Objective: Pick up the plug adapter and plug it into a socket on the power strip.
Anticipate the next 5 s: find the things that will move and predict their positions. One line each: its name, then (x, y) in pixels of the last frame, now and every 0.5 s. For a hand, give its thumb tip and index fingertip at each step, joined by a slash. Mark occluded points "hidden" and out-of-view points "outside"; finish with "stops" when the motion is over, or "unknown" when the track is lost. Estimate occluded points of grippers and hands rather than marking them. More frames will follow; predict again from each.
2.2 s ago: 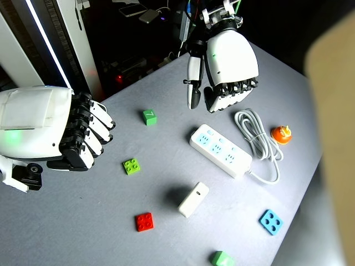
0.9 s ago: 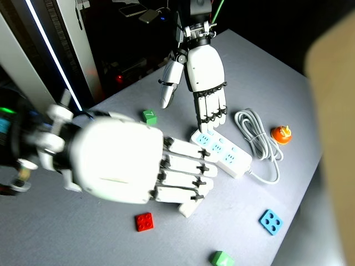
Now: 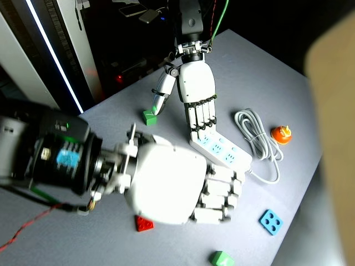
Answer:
white plug adapter: hidden hidden hidden hidden (194, 199) (194, 199) (193, 199) (191, 197) (188, 194) hidden hidden
left robot hand: (173, 149)/(243, 178) (179, 160)/(237, 187) (184, 172)/(231, 195) (184, 179)/(231, 203) (185, 183)/(231, 207) (187, 182)/(230, 205) (185, 183)/(226, 205) (184, 184)/(216, 200) (183, 182)/(209, 196) (185, 178)/(211, 192) (210, 159)/(233, 172)

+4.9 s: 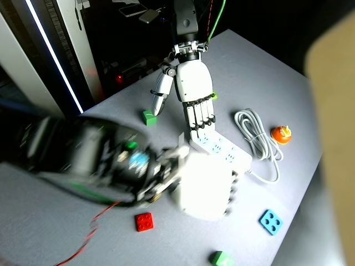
left robot hand: (204, 163)/(227, 177) (233, 142)/(256, 151) (246, 141)/(268, 151) (247, 142)/(268, 152) (243, 144)/(263, 153) (241, 146)/(261, 156) (243, 146)/(263, 156) (243, 146)/(263, 156) (243, 146)/(263, 155) (242, 144)/(262, 153) (241, 144)/(261, 153)

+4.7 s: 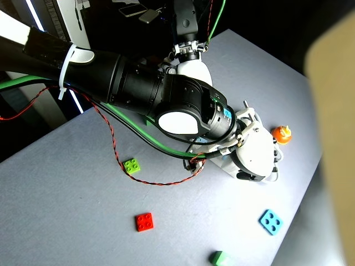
left robot hand: (242, 143)/(262, 152) (240, 144)/(260, 153) (239, 144)/(259, 154) (239, 141)/(259, 150) (238, 141)/(259, 150) (238, 142)/(258, 151) (237, 142)/(257, 151) (236, 143)/(257, 152) (235, 143)/(256, 152) (233, 141)/(256, 151) (231, 134)/(261, 148)

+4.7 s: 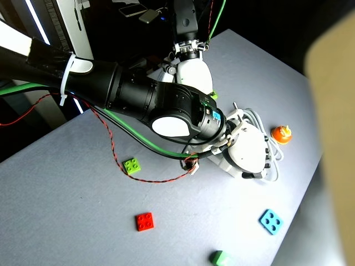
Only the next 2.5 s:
left robot hand: (232, 141)/(257, 150) (231, 130)/(264, 148) (229, 119)/(271, 146) (214, 103)/(263, 139) (187, 97)/(232, 144) (168, 95)/(185, 120)
right robot hand: (154, 114)/(194, 140) (162, 112)/(201, 137) (170, 110)/(208, 135) (189, 105)/(224, 131) (192, 109)/(230, 134) (212, 104)/(236, 109)

